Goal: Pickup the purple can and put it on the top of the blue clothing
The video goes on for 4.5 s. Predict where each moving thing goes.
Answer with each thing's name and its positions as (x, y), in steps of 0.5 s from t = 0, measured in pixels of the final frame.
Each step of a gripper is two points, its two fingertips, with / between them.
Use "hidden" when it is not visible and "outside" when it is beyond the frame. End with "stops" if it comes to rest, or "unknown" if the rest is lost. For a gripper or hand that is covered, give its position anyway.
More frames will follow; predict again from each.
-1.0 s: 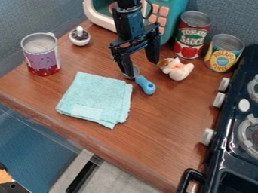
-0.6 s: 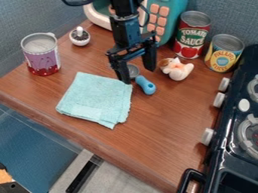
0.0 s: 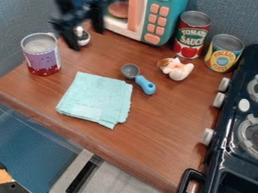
purple can: (41, 54) (41, 54) (41, 54) (41, 54) (45, 55) (59, 58) (81, 65) (109, 73) (139, 80) (163, 86)
light blue cloth: (97, 99) (97, 99) (97, 99) (97, 99) (97, 99) (99, 102) (107, 111) (119, 121) (130, 128) (139, 133)
black robot gripper: (76, 50)/(100, 33) (27, 39)/(47, 19) (8, 44)/(25, 25) (8, 48)/(25, 30) (20, 54)/(36, 36) (41, 62)/(57, 45) (63, 72)/(81, 55) (89, 81)/(109, 65) (117, 87)/(138, 73) (139, 92)/(162, 79)

